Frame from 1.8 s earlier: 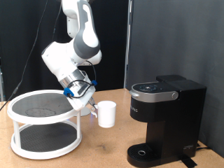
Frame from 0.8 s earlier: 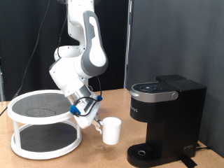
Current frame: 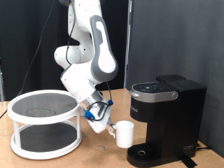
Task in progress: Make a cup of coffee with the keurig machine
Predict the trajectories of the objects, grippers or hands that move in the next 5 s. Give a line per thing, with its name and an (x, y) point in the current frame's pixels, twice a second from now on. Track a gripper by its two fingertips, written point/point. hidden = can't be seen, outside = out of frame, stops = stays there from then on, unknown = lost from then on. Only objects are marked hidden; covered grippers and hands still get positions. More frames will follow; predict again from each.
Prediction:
white mug: (124, 134) (132, 137) (138, 140) (139, 143) stops
gripper: (113, 129)/(113, 129) (121, 131)/(121, 131) (127, 135)/(127, 135) (129, 136)/(129, 136) (128, 133)/(127, 139) (119, 122)/(120, 131) (116, 115)/(118, 124) (116, 98)/(122, 106) (117, 87)/(124, 91) (117, 82)/(125, 84) (119, 67)/(129, 66)

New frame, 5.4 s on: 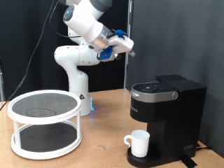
gripper: (121, 58)/(132, 56) (129, 54)/(139, 50) (131, 53)/(143, 52) (131, 54)/(145, 54) (139, 55)/(153, 55) (140, 59)/(154, 62) (142, 67)/(150, 70) (145, 73)/(146, 73) (145, 80)/(145, 80) (145, 86)/(145, 86) (145, 86)/(145, 86)

